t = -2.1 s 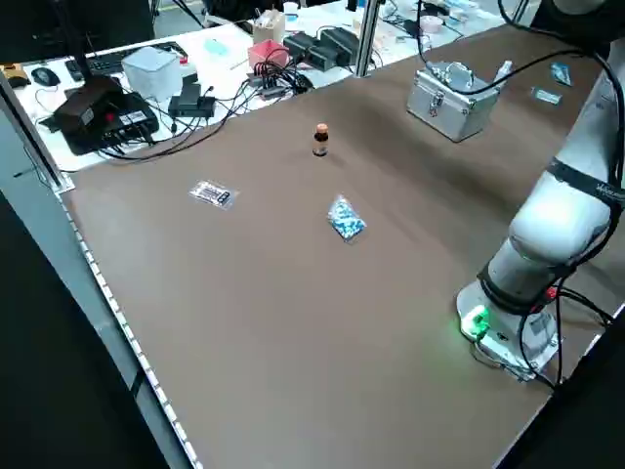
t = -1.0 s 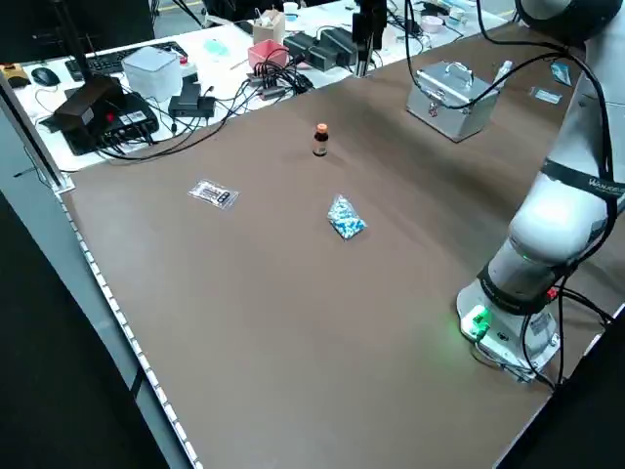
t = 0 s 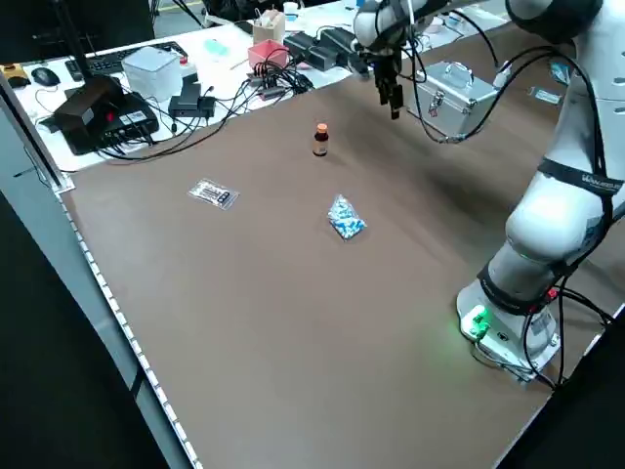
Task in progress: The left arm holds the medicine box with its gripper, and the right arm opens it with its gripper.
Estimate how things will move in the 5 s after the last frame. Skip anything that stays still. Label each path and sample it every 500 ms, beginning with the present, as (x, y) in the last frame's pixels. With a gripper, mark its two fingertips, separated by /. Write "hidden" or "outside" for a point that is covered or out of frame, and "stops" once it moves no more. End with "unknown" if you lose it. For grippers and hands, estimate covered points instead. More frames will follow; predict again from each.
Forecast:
black robot gripper: (395, 118)/(385, 104) (421, 115)/(423, 104) (434, 112)/(440, 102) (440, 110)/(447, 101) (441, 111)/(447, 102) (435, 113)/(442, 105) stops

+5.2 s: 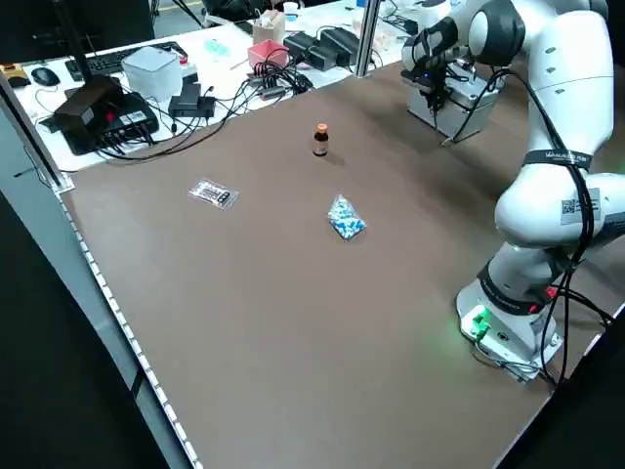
silver metal medicine box: (453, 100) (454, 97) (456, 95) (457, 92) (459, 87) (460, 89) (461, 88) (462, 87) stops
black robot gripper: (435, 111)/(441, 105) (435, 111)/(442, 104) (435, 111)/(442, 104) (436, 110)/(443, 103) (438, 107)/(445, 101) (435, 112)/(442, 105) (437, 111)/(444, 104) (436, 106)/(442, 97) (420, 86)/(418, 75) (403, 67)/(396, 53) (381, 63)/(383, 49)

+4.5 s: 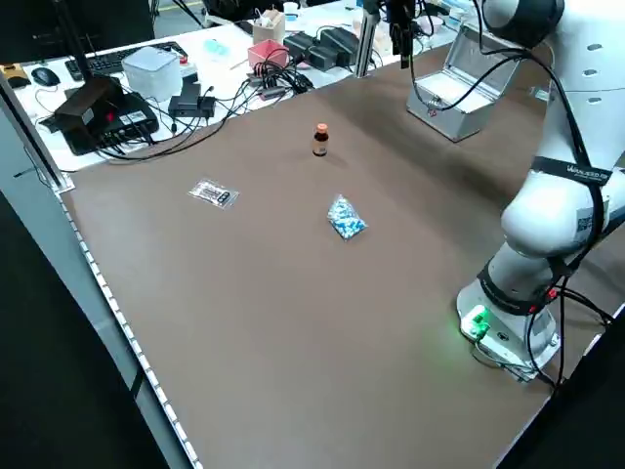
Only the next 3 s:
black robot gripper: (404, 67)/(396, 54) (383, 63)/(383, 49) (363, 58)/(372, 44) (358, 48)/(371, 34) (352, 37)/(371, 25) (352, 30)/(376, 20) (357, 28)/(388, 21)

